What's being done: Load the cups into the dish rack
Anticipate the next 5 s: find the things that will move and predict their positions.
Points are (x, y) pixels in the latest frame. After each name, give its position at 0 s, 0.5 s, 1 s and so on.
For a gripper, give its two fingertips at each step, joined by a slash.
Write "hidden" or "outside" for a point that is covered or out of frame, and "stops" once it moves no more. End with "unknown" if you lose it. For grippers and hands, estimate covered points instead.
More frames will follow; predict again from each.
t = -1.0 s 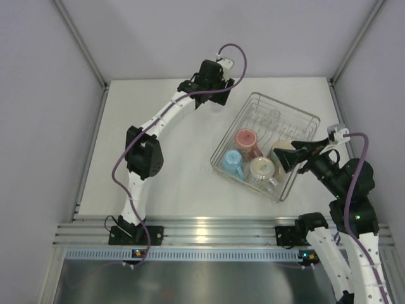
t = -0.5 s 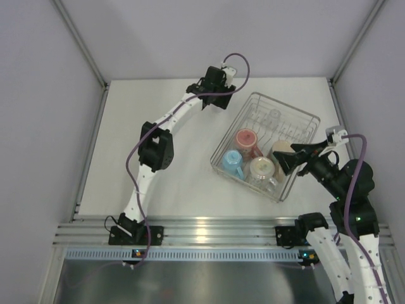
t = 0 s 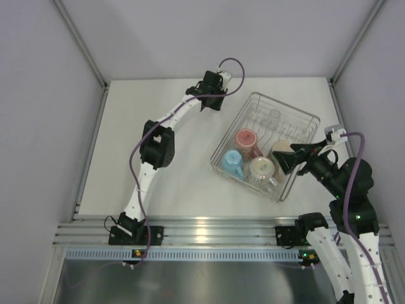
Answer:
clear glass cup: (217, 106) hidden (219, 101) (216, 115) (219, 130) (218, 136) (216, 137) (217, 138) (221, 138) (232, 132) hidden
robot's left gripper: (216, 106)/(219, 107) (213, 105)/(213, 105) (214, 90)/(214, 90) (210, 116)/(210, 116) (210, 129)/(210, 129) (210, 136)/(210, 136) (208, 136)/(208, 136) (210, 137)/(210, 137) (211, 139)/(210, 139) (216, 141)/(210, 143) (208, 140)/(214, 140)
robot's right gripper: (274, 150)/(291, 144) (272, 149)/(287, 143) (264, 144)/(276, 138) (260, 142)/(267, 133) (237, 145)/(245, 134) (218, 145)/(225, 132) (215, 143)/(220, 135) (216, 144)/(222, 135) (220, 138)/(225, 130) (242, 119)/(252, 116) (293, 101)/(305, 103)

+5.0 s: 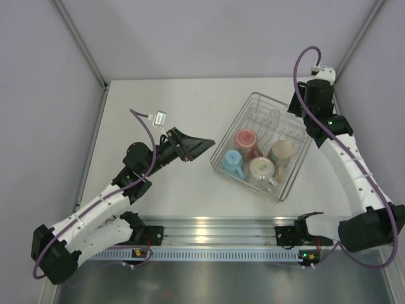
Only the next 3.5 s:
robot's left gripper: (208, 141)/(214, 141) (198, 146)/(209, 146) (199, 146)/(211, 145) (199, 146)/(211, 145) (202, 146)/(213, 144) (202, 146)/(213, 144) (192, 135)/(207, 135) (174, 126)/(194, 129)
robot's right gripper: (294, 102)/(306, 104) (296, 112)/(307, 115) (293, 115)/(303, 117) (293, 115)/(303, 117) (293, 121)/(304, 123) (292, 121)/(305, 123) (293, 100)/(317, 106) (272, 122)/(289, 122)

